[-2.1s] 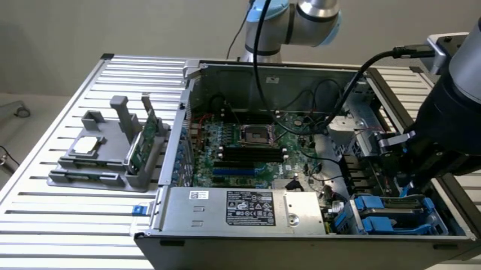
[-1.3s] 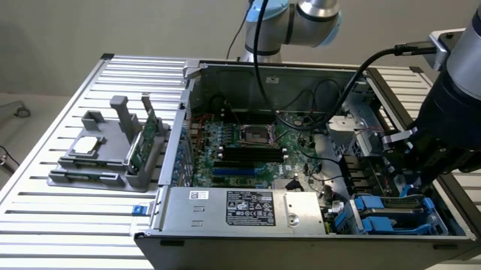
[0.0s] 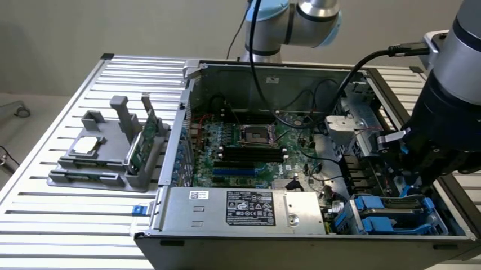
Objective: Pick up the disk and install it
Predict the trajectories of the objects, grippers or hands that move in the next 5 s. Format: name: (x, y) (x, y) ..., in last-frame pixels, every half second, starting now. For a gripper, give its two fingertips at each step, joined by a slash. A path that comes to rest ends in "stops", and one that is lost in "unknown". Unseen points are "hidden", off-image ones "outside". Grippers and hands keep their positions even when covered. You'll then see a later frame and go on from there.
black robot gripper: (411, 190)/(416, 192) (409, 186)/(414, 189) (407, 184)/(413, 186) (407, 183)/(412, 185) (406, 182)/(412, 184) (406, 180)/(412, 183) (404, 178)/(410, 180) stops

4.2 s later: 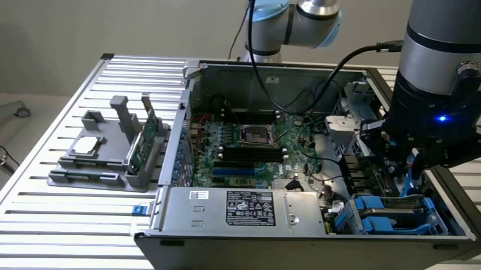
black robot gripper: (403, 178)/(409, 180) (402, 178)/(408, 180) (402, 179)/(408, 181) (401, 179)/(407, 181) (401, 180)/(407, 181) (402, 176)/(408, 177) (402, 177)/(408, 178) (402, 180)/(408, 182) (400, 185)/(406, 187) (398, 189)/(404, 190) (395, 191)/(402, 193)

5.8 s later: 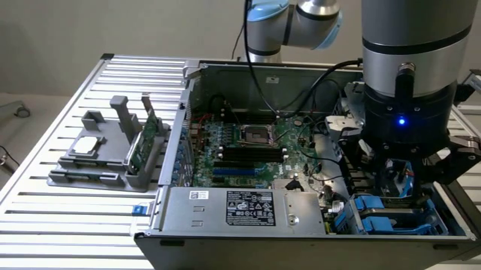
black robot gripper: (378, 194)/(415, 200) (382, 195)/(420, 201) (387, 196)/(424, 202) (391, 197)/(429, 203) (395, 198)/(434, 205) (398, 201)/(436, 208) (399, 203)/(437, 211) (399, 204)/(437, 213) (402, 205)/(437, 213) (405, 206)/(436, 214) (408, 207)/(435, 214)

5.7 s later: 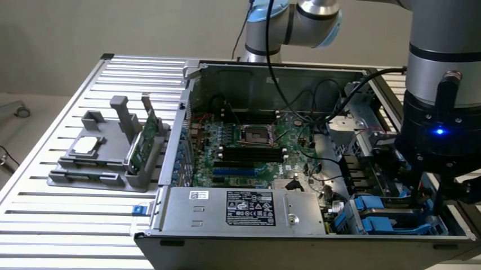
black robot gripper: (413, 208)/(434, 214) (413, 208)/(432, 214) (414, 207)/(430, 213) (415, 207)/(428, 212) (413, 205)/(425, 209) (410, 200)/(421, 205) (411, 198)/(423, 204) (414, 197)/(426, 202) (416, 198)/(428, 203) (416, 200)/(428, 206) (417, 202)/(428, 209)

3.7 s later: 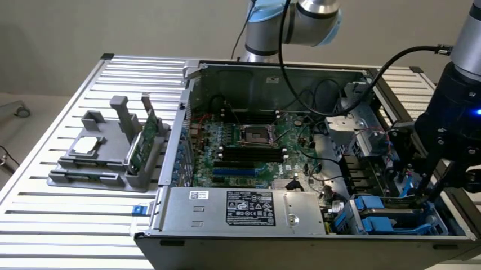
black robot gripper: (416, 197)/(428, 202) (416, 199)/(428, 204) (416, 201)/(428, 207) (417, 203)/(428, 210) (417, 205)/(428, 212) (415, 202)/(427, 212) (411, 198)/(426, 211) (408, 194)/(426, 210) (405, 191)/(425, 209) (406, 192)/(425, 210) (405, 195)/(425, 213)

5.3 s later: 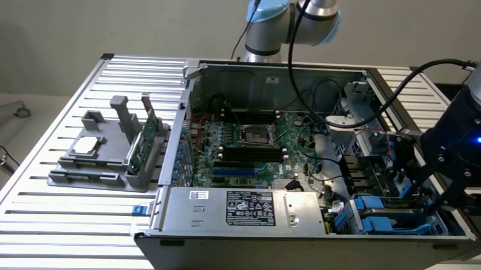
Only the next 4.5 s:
black robot gripper: (404, 197)/(424, 215) (403, 198)/(423, 216) (403, 199)/(423, 216) (402, 199)/(423, 216) (402, 199)/(422, 217) (401, 199)/(422, 217) (403, 199)/(421, 215) (405, 198)/(420, 212) (406, 198)/(419, 209) (408, 198)/(418, 207)

